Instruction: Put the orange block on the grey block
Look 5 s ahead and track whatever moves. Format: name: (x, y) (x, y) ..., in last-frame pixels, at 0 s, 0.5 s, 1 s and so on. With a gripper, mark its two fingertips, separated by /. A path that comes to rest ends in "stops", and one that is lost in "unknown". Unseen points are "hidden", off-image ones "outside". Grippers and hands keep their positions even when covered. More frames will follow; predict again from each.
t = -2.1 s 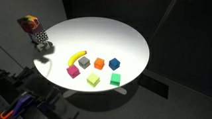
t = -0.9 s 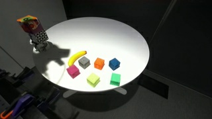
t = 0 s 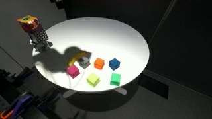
gripper: (60, 9)/(54, 3) (72, 21)/(63, 15) (74, 21)/(65, 15) (74, 26)/(65, 20) (77, 37)/(66, 30) (84, 43)/(71, 35) (91, 50)/(79, 41) (96, 54)/(83, 47) (100, 57)/(88, 50) (104, 57)/(93, 51) (105, 57)/(93, 52)

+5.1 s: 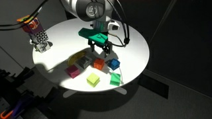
orange block: (99, 63) (99, 63) (99, 63) (99, 64) (100, 64) (100, 62) (99, 60) (93, 58) (88, 57) (85, 56) (84, 56)
gripper: (105, 57)/(93, 52) (105, 59)/(94, 54) (106, 62)/(95, 57) (107, 64)/(96, 59) (105, 65)/(98, 62) (105, 63)/(99, 60) (104, 60)/(98, 58) (98, 58)/(92, 56) (93, 58)/(87, 55) (90, 57)/(84, 54) (88, 56)/(82, 53)

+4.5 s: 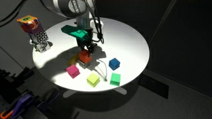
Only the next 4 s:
gripper: (90, 57)/(84, 54) (88, 56)/(82, 53) (87, 57)/(82, 54) (88, 58)/(82, 55) (90, 59)/(80, 54) (90, 58)/(79, 54) (88, 55)/(76, 51) (83, 52)/(70, 48) (77, 52)/(65, 46)

